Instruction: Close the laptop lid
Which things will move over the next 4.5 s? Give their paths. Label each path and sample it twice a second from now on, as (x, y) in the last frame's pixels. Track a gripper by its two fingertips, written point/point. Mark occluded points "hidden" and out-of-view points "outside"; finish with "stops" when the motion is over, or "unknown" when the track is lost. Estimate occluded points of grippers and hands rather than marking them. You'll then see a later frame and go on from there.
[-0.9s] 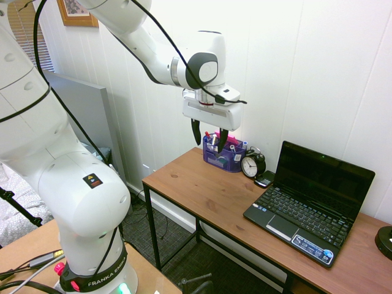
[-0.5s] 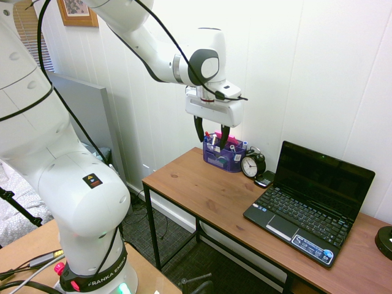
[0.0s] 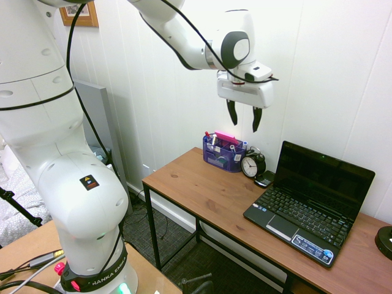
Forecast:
black laptop: (311, 202) (311, 202) (311, 202) (311, 202) (311, 202) (311, 202) (309, 205) (303, 213) (299, 221) (299, 224)
gripper: (254, 129)/(236, 123) (299, 125)/(280, 117) (325, 136)/(305, 127) (334, 145)/(314, 135) (329, 154)/(316, 146) (328, 158)/(322, 154) (324, 164)/(324, 164) (315, 180)/(315, 180) (305, 197)/(305, 197) (295, 217)/(295, 217)

